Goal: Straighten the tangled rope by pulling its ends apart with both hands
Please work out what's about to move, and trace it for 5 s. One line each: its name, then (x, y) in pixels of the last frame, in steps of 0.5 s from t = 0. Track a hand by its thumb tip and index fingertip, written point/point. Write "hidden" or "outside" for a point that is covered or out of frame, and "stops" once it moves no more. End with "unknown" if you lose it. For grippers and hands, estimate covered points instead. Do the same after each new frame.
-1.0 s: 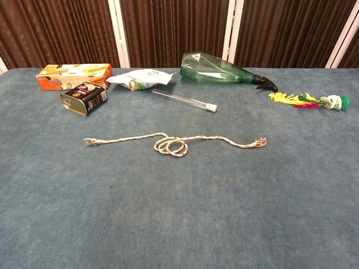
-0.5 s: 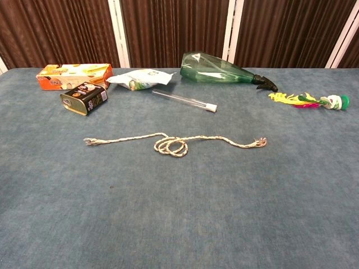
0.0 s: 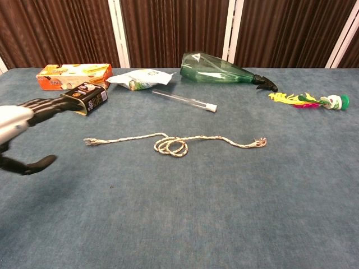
left robot hand: (56, 157)/(83, 108) (100, 145)/(117, 119) (113, 150)/(125, 133) (102, 146)/(107, 139) (99, 144)/(100, 141) (99, 144)/(100, 141) (98, 144)/(100, 140) (95, 142)/(95, 139) (85, 139)/(86, 136) (80, 137)/(81, 134) (78, 136)/(79, 133)
right robot hand: outside (358, 171)/(343, 130) (358, 165)/(346, 123) (358, 167)/(345, 126) (358, 168)/(345, 127) (358, 170)/(342, 129) (358, 171)/(339, 130) (350, 170)/(322, 132) (306, 153)/(285, 131) (274, 147)/(260, 135) (259, 147)/(252, 142)

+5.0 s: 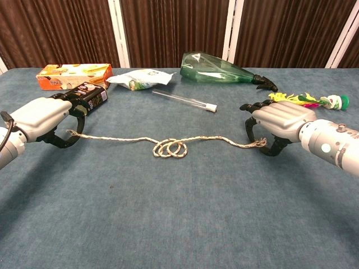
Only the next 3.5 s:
white speckled rope: (170, 143) (169, 143) (169, 143) (188, 140) (193, 132) (195, 143) (197, 159) (199, 159)
left robot hand: (78, 136)/(79, 133) (76, 135)/(77, 133) (70, 132)/(71, 129) (38, 121)/(39, 118) (12, 128)/(13, 124) (18, 136)/(19, 133) (25, 144)/(29, 134) (25, 146)/(43, 109)
right robot hand: (259, 147)/(252, 142) (254, 148)/(252, 145) (265, 141)/(263, 138) (335, 119)/(332, 114) outside outside outside outside

